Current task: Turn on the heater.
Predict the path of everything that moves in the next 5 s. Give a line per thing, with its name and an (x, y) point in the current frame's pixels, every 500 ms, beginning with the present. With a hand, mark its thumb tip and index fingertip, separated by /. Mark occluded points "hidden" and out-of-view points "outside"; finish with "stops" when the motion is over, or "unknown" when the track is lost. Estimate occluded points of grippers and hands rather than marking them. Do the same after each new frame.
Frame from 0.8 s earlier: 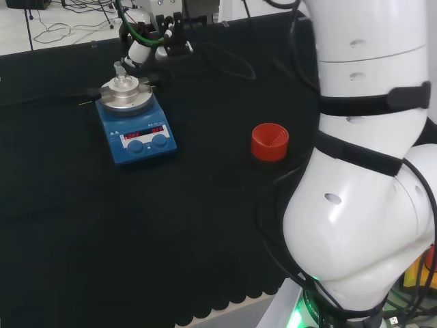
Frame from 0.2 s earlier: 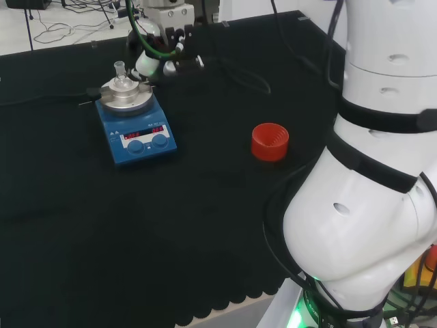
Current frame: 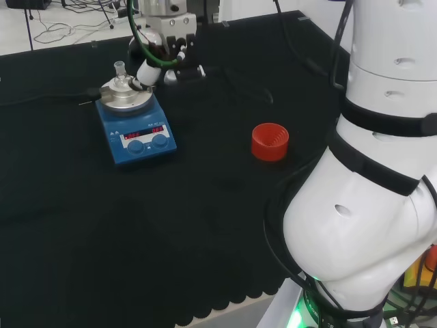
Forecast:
five-fingered robot hand: (135, 86)/(153, 89) (136, 108)/(156, 104) (140, 121)/(160, 115) (144, 134)/(162, 125) (142, 143)/(162, 132) (145, 146)/(164, 135) (147, 149)/(166, 139) (147, 150)/(165, 139) (146, 150)/(164, 139) stops

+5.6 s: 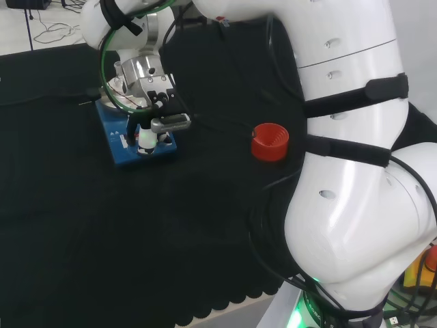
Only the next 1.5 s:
five-fingered robot hand: (144, 153)/(163, 141) (144, 154)/(163, 142) (144, 147)/(162, 136) (143, 141)/(162, 129)

